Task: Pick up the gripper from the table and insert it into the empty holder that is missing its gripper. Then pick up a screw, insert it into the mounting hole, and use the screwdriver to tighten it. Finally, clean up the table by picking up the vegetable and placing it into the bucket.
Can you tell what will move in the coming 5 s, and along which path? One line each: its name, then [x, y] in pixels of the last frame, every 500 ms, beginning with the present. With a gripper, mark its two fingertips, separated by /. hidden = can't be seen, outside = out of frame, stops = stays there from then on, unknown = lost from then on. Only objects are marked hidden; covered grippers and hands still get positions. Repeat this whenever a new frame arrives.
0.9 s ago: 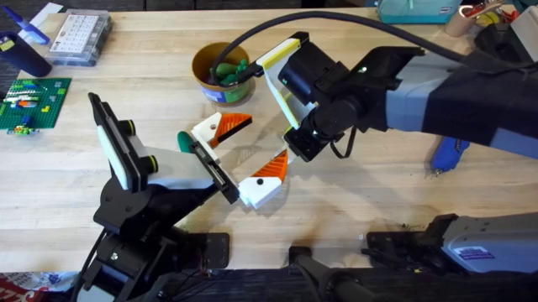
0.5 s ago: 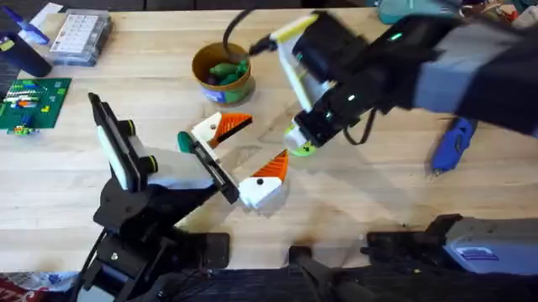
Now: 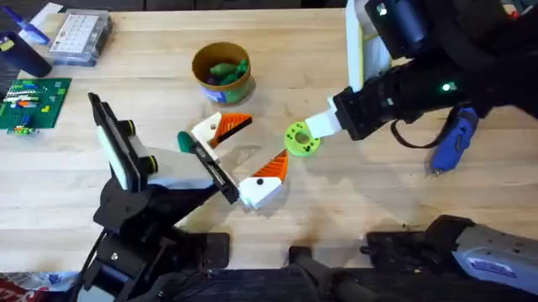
robot's right gripper: [312, 124]/[332, 113] [306, 146]/[323, 138] [294, 152]/[310, 144] [297, 152]/[308, 146] [305, 150]/[305, 150] [305, 150]/[305, 150] [292, 157]/[315, 143] [296, 134]/[331, 117] [323, 141]/[362, 123] [306, 157]/[334, 142] [310, 154]/[320, 148]

